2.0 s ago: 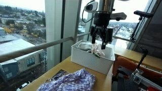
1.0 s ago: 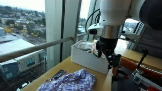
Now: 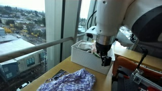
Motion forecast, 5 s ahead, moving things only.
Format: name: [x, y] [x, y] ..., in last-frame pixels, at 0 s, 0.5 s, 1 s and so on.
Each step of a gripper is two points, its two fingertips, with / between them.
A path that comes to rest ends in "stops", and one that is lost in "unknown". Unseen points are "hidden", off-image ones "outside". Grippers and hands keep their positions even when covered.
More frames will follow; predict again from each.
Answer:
red radish plush with green leaves: [96, 55] [96, 55] [96, 55] [96, 55] [96, 55] [97, 52] [98, 44] [98, 38] [100, 39] [101, 46] [103, 53]
pale pink garment: [97, 50] [97, 50] [97, 50] [97, 50] [97, 50] [98, 50] [97, 49] [95, 48] [92, 46] stops
gripper: [98, 53]/[103, 64] [94, 51]/[98, 62] [93, 50]/[96, 60] [94, 52]/[95, 59] [95, 56]/[95, 57] [95, 48]/[95, 49] [97, 30]/[97, 31] [100, 25]/[100, 26] [100, 28]/[100, 28] [100, 33]/[100, 34] [99, 34]/[99, 38]

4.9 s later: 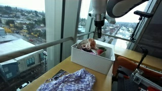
red radish plush with green leaves: [101, 51] [106, 57] [106, 57] [106, 57] [106, 57] hidden hidden [106, 57] stops
purple checkered garment: [71, 83] [71, 83] [71, 83] [71, 83] [71, 83] [71, 83] [73, 82] [79, 73] [90, 49] [97, 28] [102, 14]
gripper: [99, 34]/[99, 38] [96, 34]/[96, 41] [86, 48]/[89, 58] [78, 62]/[85, 75] [73, 78]/[81, 90] outside [79, 87]/[81, 90] [85, 62]/[85, 63] [94, 37]/[94, 37] [103, 10]/[103, 10] outside

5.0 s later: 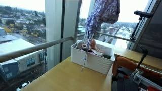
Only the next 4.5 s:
purple checkered garment: [102, 14] [102, 10] [103, 6] [104, 4] [102, 11] [100, 24] [98, 35] [97, 45] [96, 50] [96, 51]
gripper: outside outside outside outside outside [103, 11]/[103, 11] [102, 24]/[102, 24] [102, 29]/[102, 29] [102, 26]/[103, 28] [102, 25]/[103, 28]

